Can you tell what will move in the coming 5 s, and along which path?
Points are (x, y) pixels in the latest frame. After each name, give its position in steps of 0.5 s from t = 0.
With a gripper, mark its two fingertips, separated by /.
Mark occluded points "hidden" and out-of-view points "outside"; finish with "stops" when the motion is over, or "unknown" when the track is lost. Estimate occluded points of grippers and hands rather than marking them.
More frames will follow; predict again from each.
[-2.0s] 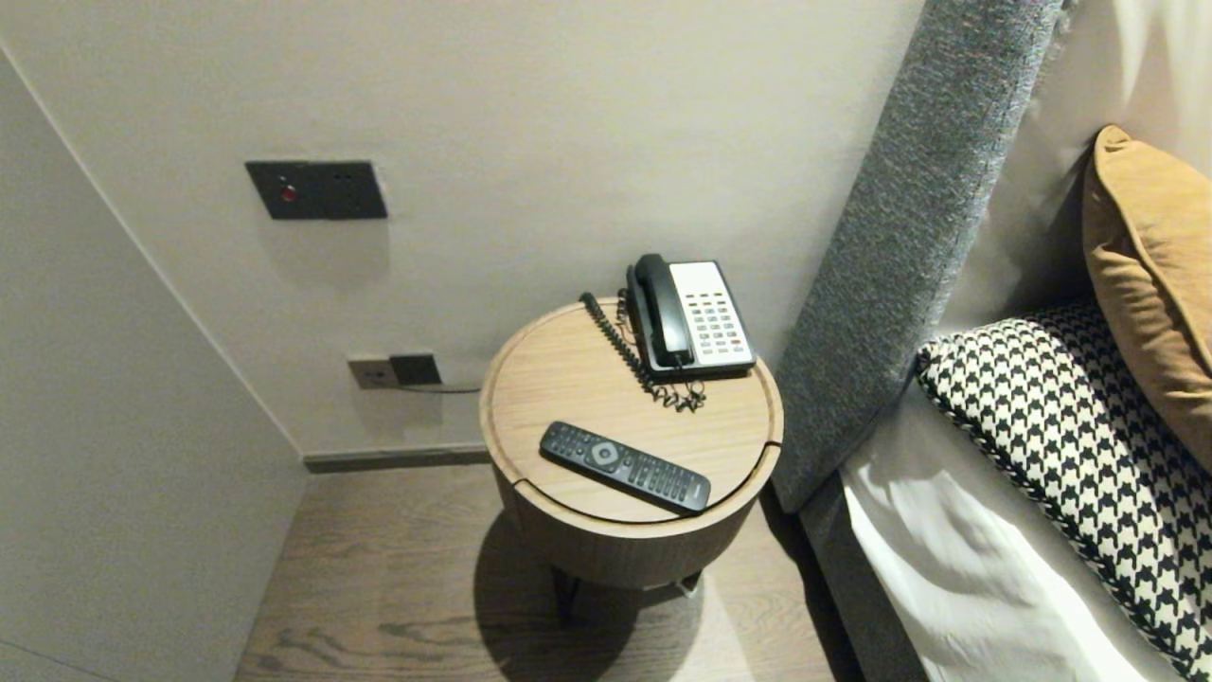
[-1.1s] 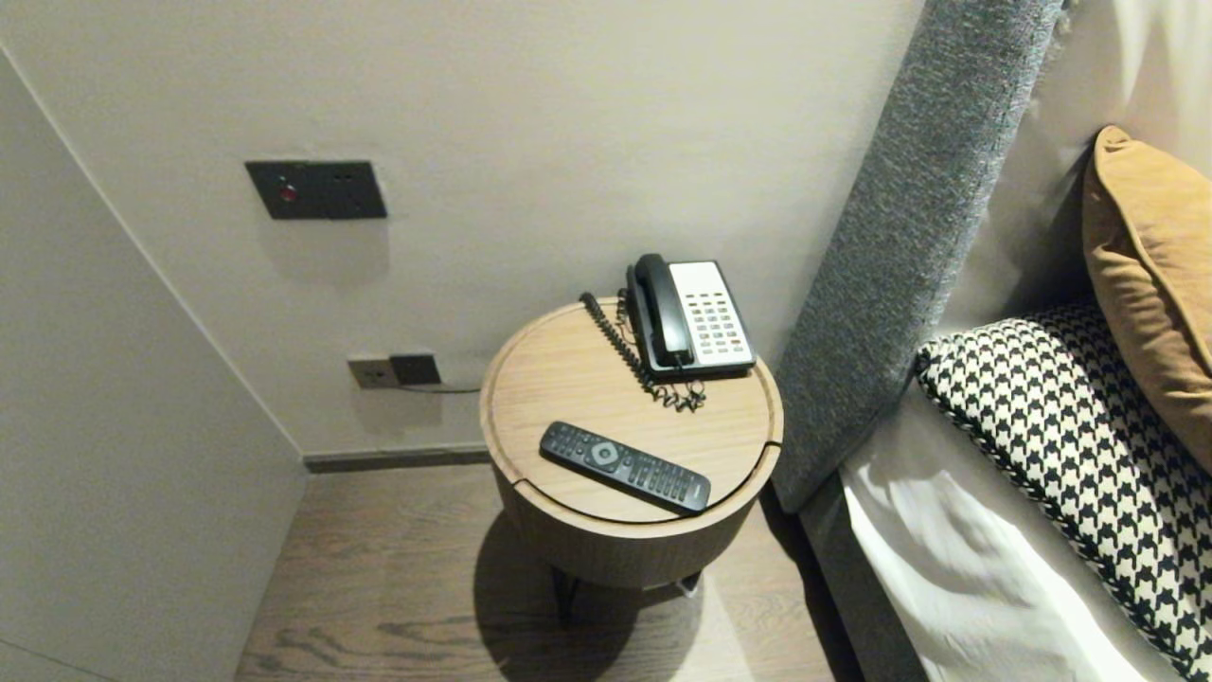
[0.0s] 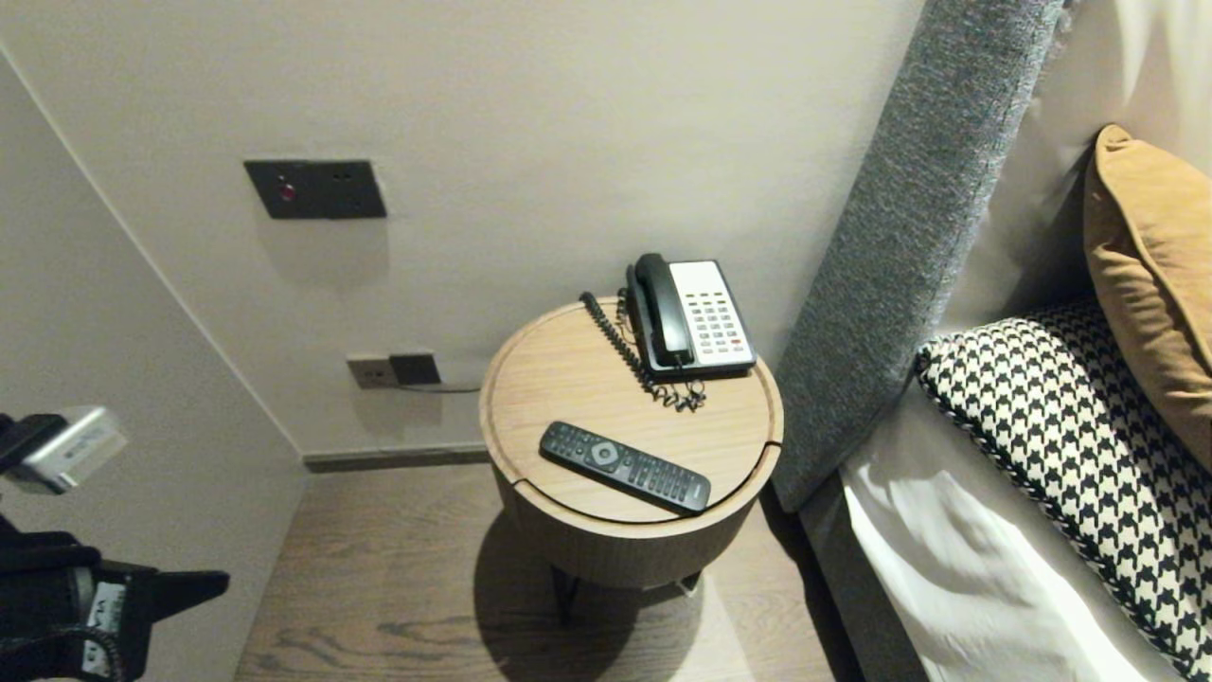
wooden drawer with curved front: (636, 485) (636, 485) (636, 485) (636, 485) (636, 485) (643, 508) (651, 536) (658, 563) (665, 582) stops
robot's left gripper: (234, 576)/(236, 576) (422, 552)/(424, 552) (531, 510)/(533, 510) (559, 498)/(561, 498) (575, 496)/(577, 496) (579, 517)/(581, 517) (567, 554)/(568, 554) (563, 598)/(565, 598) (554, 642)/(556, 643) (558, 670)/(560, 671) (576, 616)/(578, 616)

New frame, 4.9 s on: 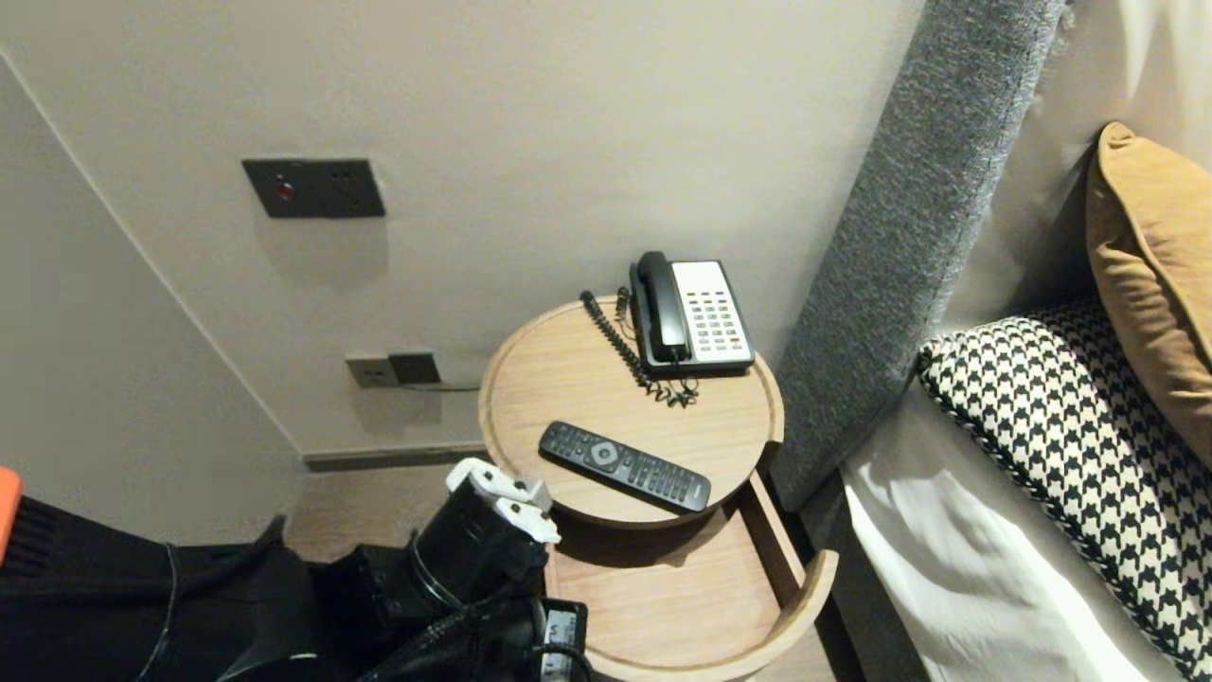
wooden drawer with curved front: (665, 582) (667, 586) (669, 591) (672, 602) stops
robot's left gripper: (573, 632)/(575, 632) (584, 610)/(586, 610) (580, 645)/(582, 645) (590, 675)/(592, 676) (578, 571)/(580, 571) (543, 453)/(563, 466) (570, 402)/(606, 457) (590, 407)/(628, 472) (607, 395)/(647, 461) (591, 396)/(632, 464) (589, 393)/(629, 465)

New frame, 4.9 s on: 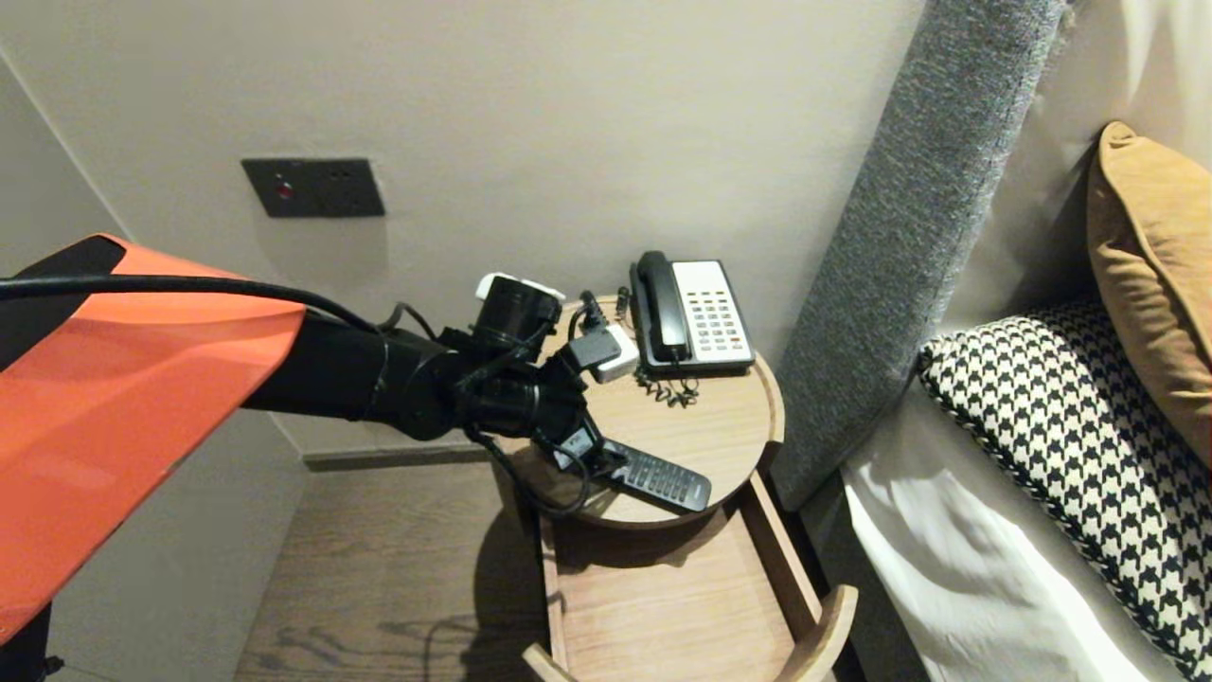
robot's left gripper: (588, 392)/(629, 462) (590, 404)/(631, 478) (586, 392)/(630, 467) (592, 371)/(638, 444) (589, 406)/(632, 480) (601, 409)/(644, 485) (624, 405)/(664, 484) (626, 412)/(665, 491) (631, 407)/(671, 483) (627, 404)/(667, 478) (616, 428)/(663, 498)

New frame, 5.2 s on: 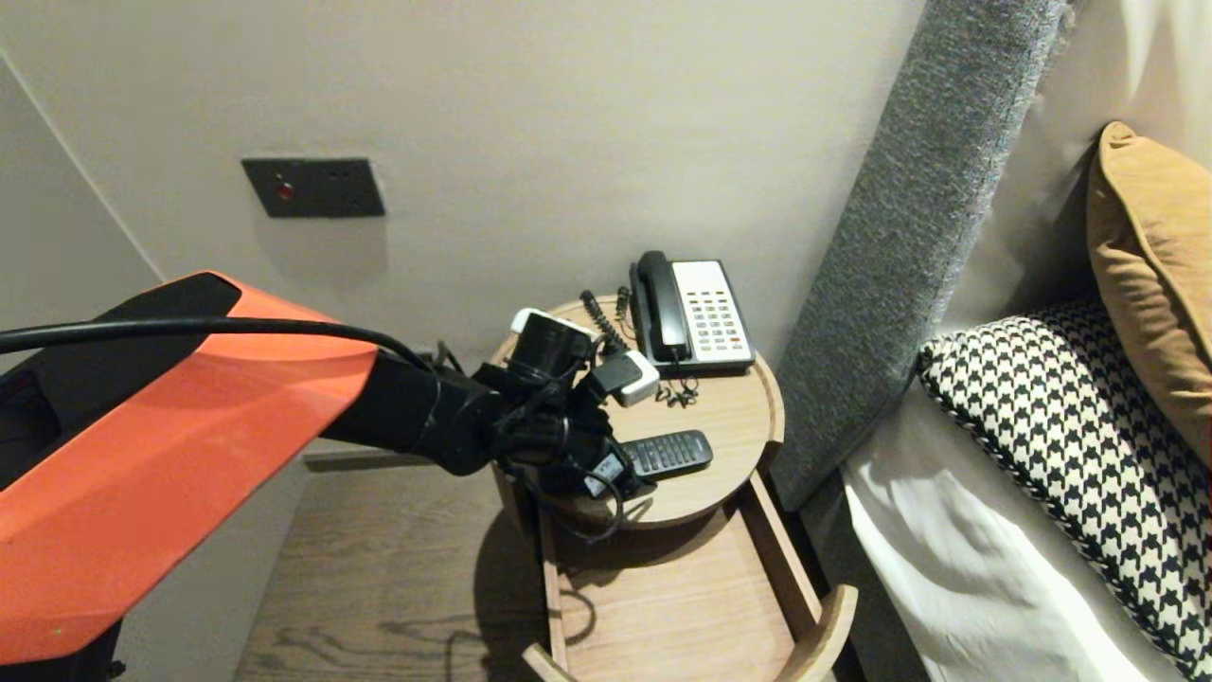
black remote control: (625, 462) (625, 462) (625, 462) (625, 462) (621, 465) (618, 468) (640, 501) (665, 536) (687, 576) (692, 596) (701, 589)
robot's left gripper: (610, 422)/(659, 488) (609, 423)/(657, 487) (609, 434)/(656, 497) (609, 439)/(654, 501) (615, 461)/(637, 491) (611, 457)/(634, 489) (625, 475)/(651, 511) (645, 523)/(673, 569) (669, 560)/(695, 609) (679, 580)/(704, 628) (689, 575)/(714, 620)

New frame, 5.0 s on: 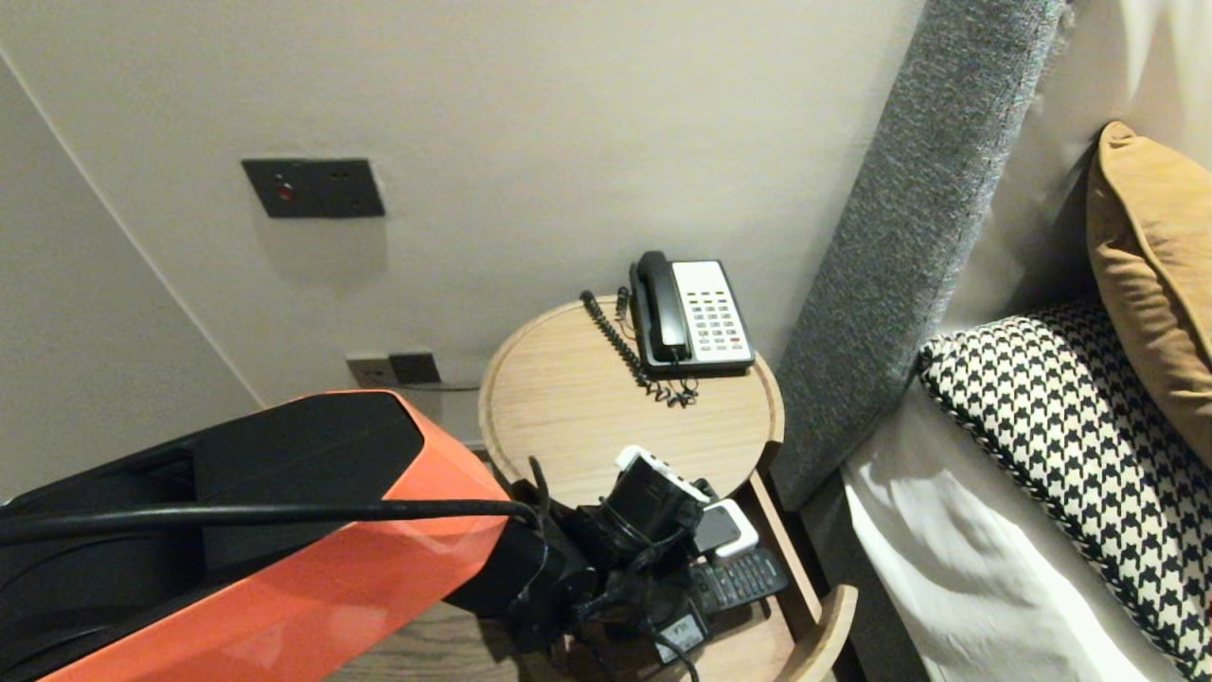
black remote control: (701, 589) (690, 585) (672, 580) (672, 592) stops
robot's left gripper: (689, 575)/(714, 620) (682, 564)/(706, 606) (668, 556)/(692, 595) (667, 565)/(691, 604) (670, 576)/(694, 617) (672, 572)/(696, 612) (666, 577)/(689, 617) (663, 565)/(696, 620) (660, 550)/(707, 623) (640, 548)/(699, 634) (595, 542)/(659, 632)

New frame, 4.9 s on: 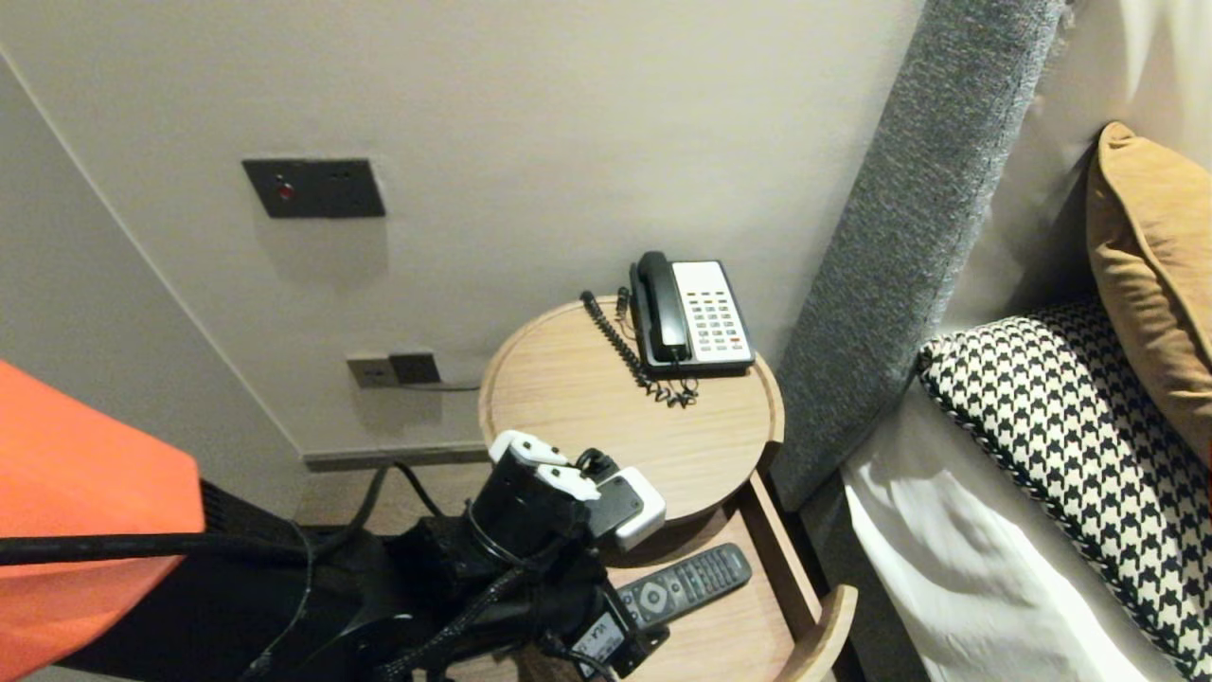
wooden drawer with curved front: (674, 608) (674, 608) (674, 608) (674, 608) (674, 608) (674, 608) (674, 606) (661, 564) (647, 522) (636, 488) (636, 485)
robot's left gripper: (603, 539)/(670, 634) (561, 591)/(588, 631) (509, 654)/(511, 656) outside outside outside outside (563, 641)/(565, 642) (582, 563)/(584, 564) (584, 537)/(585, 538) (585, 519)/(586, 520)

